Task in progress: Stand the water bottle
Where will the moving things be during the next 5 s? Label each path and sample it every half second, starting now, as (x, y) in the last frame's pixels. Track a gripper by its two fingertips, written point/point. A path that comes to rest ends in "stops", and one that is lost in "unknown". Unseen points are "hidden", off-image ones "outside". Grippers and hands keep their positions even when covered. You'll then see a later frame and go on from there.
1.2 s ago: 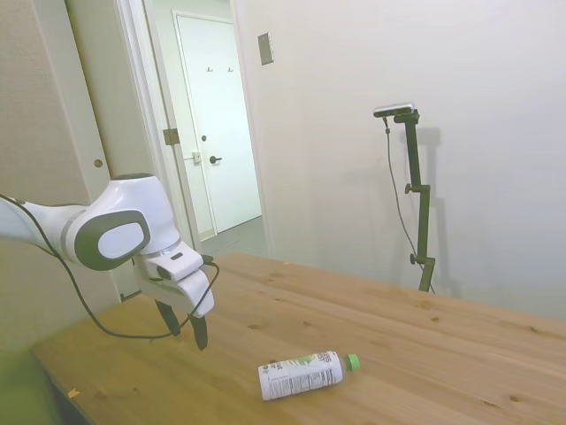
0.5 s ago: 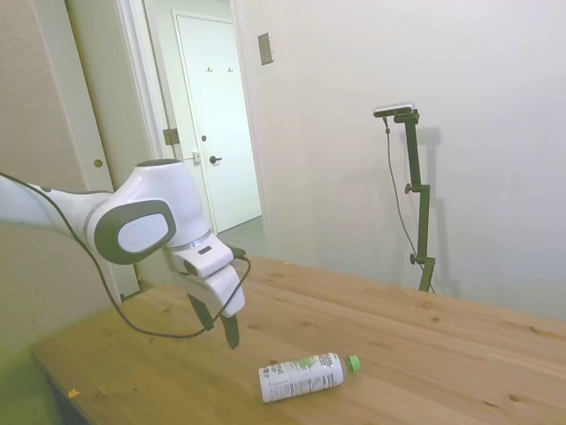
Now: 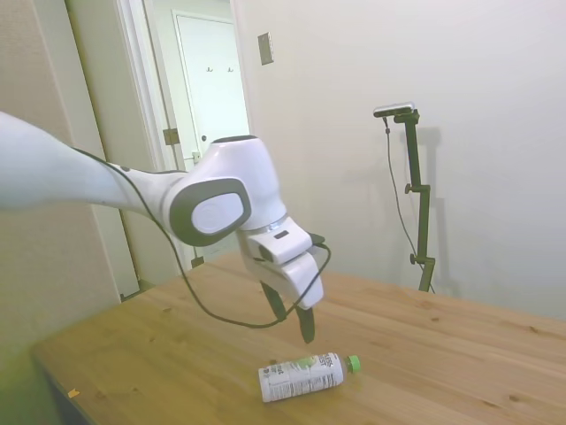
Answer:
white water bottle with green cap: (306, 376) (306, 376) (306, 376) (306, 376) (306, 376) (306, 376) (301, 376) (274, 318) (269, 293) (331, 269) (359, 258)
gripper: (307, 336)/(283, 317) (354, 351)/(331, 330) (364, 365)/(342, 344) (364, 376)/(342, 354) (363, 379)/(341, 356) (358, 374)/(344, 359) (347, 366)/(341, 358) (321, 294)/(317, 288) (310, 263)/(307, 259) (359, 232)/(357, 229) (372, 226)/(372, 223)

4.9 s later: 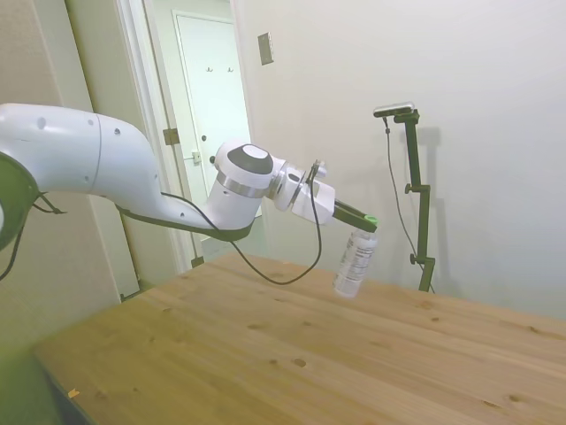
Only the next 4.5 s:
white water bottle with green cap: (356, 259) (369, 258) (376, 272) (383, 284) (388, 286) (390, 287) (391, 297) stops
gripper: (371, 226)/(370, 223) (373, 225)/(373, 223) (377, 238)/(377, 235) (382, 249)/(383, 247) (387, 251)/(388, 248) (389, 248)/(390, 245) (392, 247)/(394, 240) (382, 238)/(385, 230) (334, 233)/(332, 230) (284, 263)/(273, 259)

